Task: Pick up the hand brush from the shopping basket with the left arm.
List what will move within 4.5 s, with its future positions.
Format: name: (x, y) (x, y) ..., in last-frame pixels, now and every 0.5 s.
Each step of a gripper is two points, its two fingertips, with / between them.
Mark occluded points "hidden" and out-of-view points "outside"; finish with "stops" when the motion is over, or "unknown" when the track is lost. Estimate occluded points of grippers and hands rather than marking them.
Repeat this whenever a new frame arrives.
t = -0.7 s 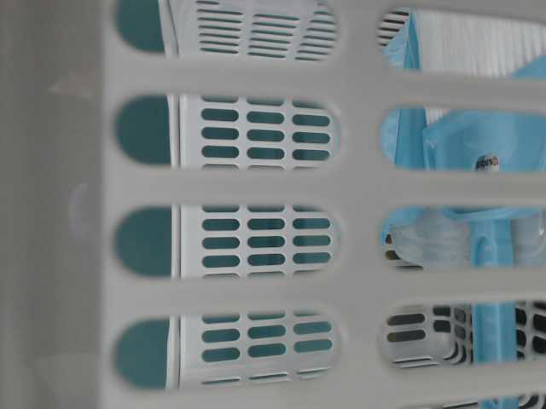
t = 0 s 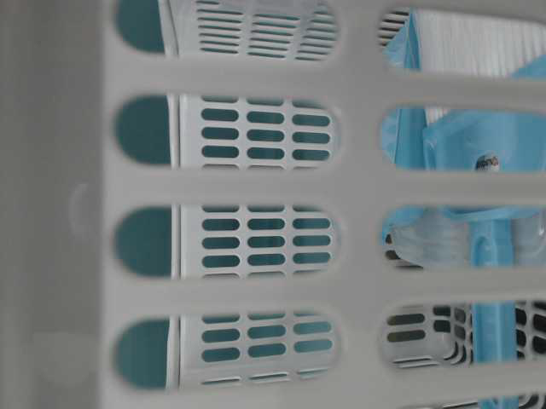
blue hand brush with white bristles: (490, 181) (490, 181) (490, 181) (490, 181) (487, 182) (336, 159) (75, 117) (30, 94) (43, 86) (57, 90)
left gripper: outside (218, 270)/(205, 294) (351, 289)/(341, 350) (504, 326)/(499, 396) (541, 338)/(531, 385) outside outside outside outside outside

